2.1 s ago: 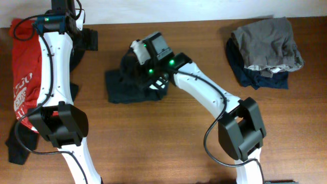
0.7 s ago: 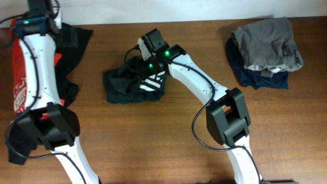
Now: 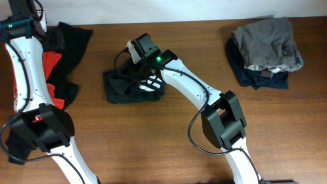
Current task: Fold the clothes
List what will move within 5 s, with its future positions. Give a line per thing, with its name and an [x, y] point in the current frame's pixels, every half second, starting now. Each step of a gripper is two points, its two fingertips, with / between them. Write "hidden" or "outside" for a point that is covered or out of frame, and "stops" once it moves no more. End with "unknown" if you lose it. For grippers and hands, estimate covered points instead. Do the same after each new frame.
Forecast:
black shirt with white letters: [134, 84] [134, 84] [134, 85] [133, 85] [133, 86] [133, 86] [133, 86] [133, 86] [136, 85] [142, 82] [147, 78]
robot's left gripper: [31, 48]/[60, 45] [31, 49]/[60, 45] [31, 49]/[60, 45] [33, 48]/[61, 45] [42, 49]/[69, 45] [68, 62]/[92, 58] [94, 74]/[115, 72] [76, 59]/[99, 53] [77, 58]/[99, 53] [77, 58]/[99, 52] [71, 49]/[94, 44]
robot's right gripper: [130, 71]/[130, 71] [100, 83]/[101, 83] [121, 69]/[138, 61] [127, 84]/[127, 84] [124, 92]/[125, 91] [149, 45]/[169, 39] [179, 46]/[199, 43] [159, 79]/[159, 79] [156, 89]/[156, 89] [173, 62]/[173, 62] [175, 54]/[189, 48]

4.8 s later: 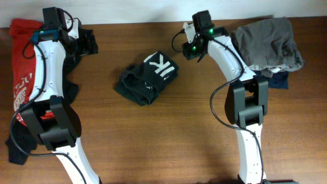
black shirt with white letters: [147, 78] [147, 78] [147, 79] [144, 77] [163, 72] [201, 40] [260, 19] [289, 24] [301, 20] [296, 26] [276, 36]
robot's left gripper: [75, 53]/[97, 48] [50, 51]/[74, 44] [30, 63]/[54, 53] [30, 63]/[54, 53] [31, 63]/[54, 53] [41, 72]/[62, 62] [50, 73]/[71, 64] [59, 70]/[80, 62] [64, 68]/[85, 61] [66, 68]/[87, 61] [69, 67]/[90, 61]
robot's right gripper: [183, 53]/[192, 50] [152, 73]/[166, 62] [128, 101]/[141, 83] [133, 90]/[135, 88] [151, 79]/[152, 78] [194, 26]/[195, 25] [255, 1]/outside [296, 11]/[299, 9] outside [316, 12]/[318, 11] [272, 26]/[274, 25]

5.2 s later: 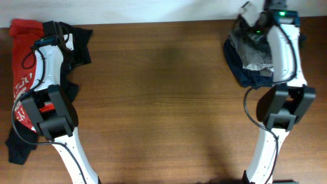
robot's right gripper: [249, 34]/[258, 25] [227, 46]/[244, 30] [240, 10]/[264, 3] [261, 15]/[283, 15] [247, 33]/[267, 34] [247, 33]/[267, 34] [266, 8]/[292, 8] [263, 20]/[292, 19] [248, 20]/[277, 22] [248, 12]/[282, 11] [254, 83]/[286, 84]

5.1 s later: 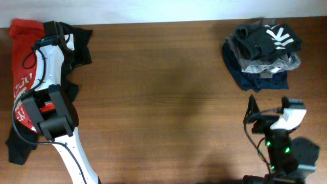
robot's left gripper: [70, 66]/[91, 60] [70, 66]/[91, 60] [70, 66]/[91, 60] [70, 66]/[91, 60] [66, 67]/[88, 61] [41, 28]/[73, 23] [29, 28]/[65, 21] [60, 95]/[89, 88] [75, 114]/[101, 109] [79, 120]/[104, 115] [80, 120]/[105, 115]
robot's right gripper: [252, 95]/[283, 97] [237, 110]/[263, 110] [230, 112]/[256, 109] stops

